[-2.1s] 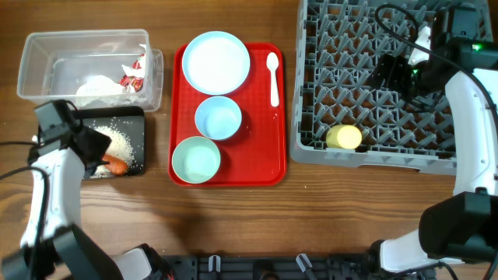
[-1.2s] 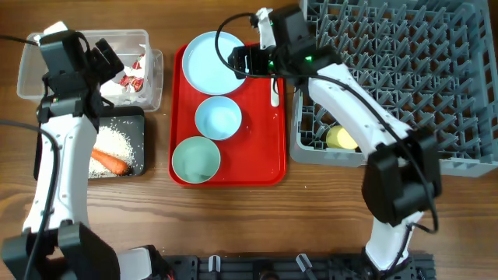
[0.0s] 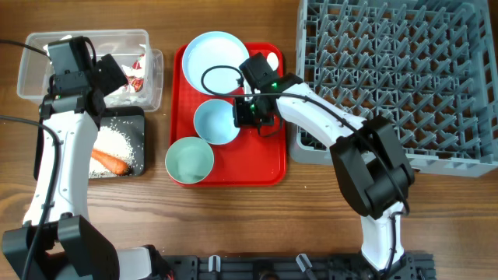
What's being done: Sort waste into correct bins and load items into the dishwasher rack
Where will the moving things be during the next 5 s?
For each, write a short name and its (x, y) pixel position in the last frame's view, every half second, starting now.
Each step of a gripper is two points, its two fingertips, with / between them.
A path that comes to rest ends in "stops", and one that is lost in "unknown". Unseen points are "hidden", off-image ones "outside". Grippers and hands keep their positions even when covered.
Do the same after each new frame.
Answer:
light blue bowl: (216, 121) hidden hidden hidden (344, 8) (334, 17) (324, 26) stops
mint green bowl: (189, 159) (189, 159) (189, 159) (189, 159) (189, 159) (189, 159) (189, 159) (189, 159) (189, 159) (190, 155) (215, 121)
robot's right gripper: (238, 123)/(238, 123) (329, 31)/(329, 31) outside (361, 9)/(361, 9) (353, 16)/(355, 16) (328, 20)/(342, 19) (277, 20)/(309, 19) (235, 59)/(268, 42) (202, 119)/(231, 113) (207, 147)/(221, 146) (214, 146)/(214, 146)

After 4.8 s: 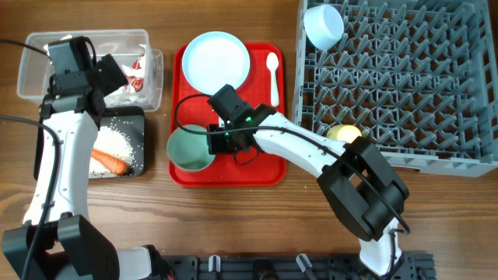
mint green bowl: (191, 148) (252, 80) (340, 48) (346, 54) (335, 59) (324, 69) (317, 82) stops
light blue plate: (216, 63) (216, 63) (216, 63) (216, 63) (216, 63) (216, 63) (216, 63) (216, 63) (216, 63) (218, 65) (215, 79)
robot's right gripper: (213, 147)/(214, 147) (265, 89)/(265, 89) (373, 49)/(373, 49) (353, 47)/(353, 47) (348, 48)/(348, 48) (305, 64)/(318, 41) (262, 51)/(290, 31) (217, 131)/(249, 111) (229, 69)/(255, 68) (242, 80)/(252, 82) (246, 84)/(246, 84)

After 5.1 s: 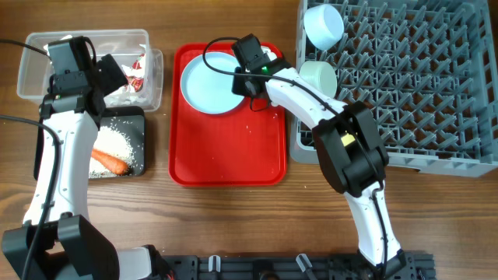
light blue plate: (214, 82) (256, 37) hidden hidden (369, 31) stops
white plastic spoon: (273, 79) (273, 79) (273, 79) (273, 79) (273, 79) (273, 79) (273, 79) (273, 79) (273, 79) (267, 80) (253, 84)
robot's right gripper: (246, 86)/(247, 86) (302, 27)/(303, 27) outside (398, 5)/(398, 5) (360, 16)/(396, 1) (216, 69)/(246, 38) (236, 71)/(268, 69) (249, 75)/(278, 78) (252, 71)/(278, 75) (252, 78)/(263, 80) (241, 90)/(244, 90)

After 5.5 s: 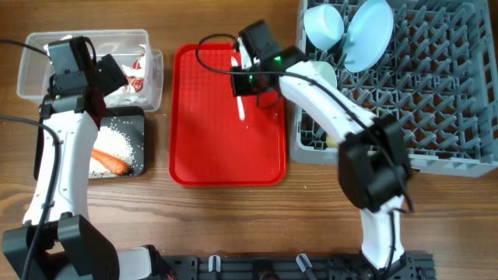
white plastic spoon: (238, 88) (331, 82) (385, 82) (380, 91) (375, 100) hidden hidden hidden hidden (363, 107) (363, 107)
robot's right gripper: (235, 86)/(236, 86) (329, 49)/(330, 49) (403, 88)/(403, 89) (386, 108)/(386, 109) (382, 99)/(382, 100) (372, 79)/(383, 115) (350, 58)/(386, 79) (289, 110)/(331, 90) (332, 77)/(379, 66) (352, 135)/(397, 131) (349, 144)/(392, 139)

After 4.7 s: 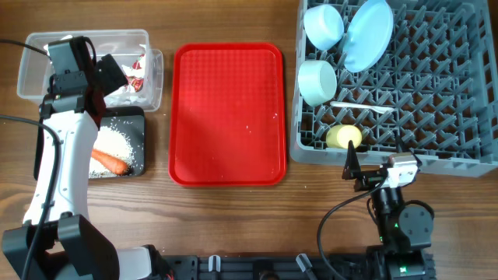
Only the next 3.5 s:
robot's left gripper: (72, 89)/(110, 70) (72, 89)/(110, 70) (74, 96)/(113, 77) (87, 113)/(128, 96) (110, 149)/(151, 141) (113, 147)/(154, 142) (119, 150)/(158, 144) (119, 150)/(158, 144)

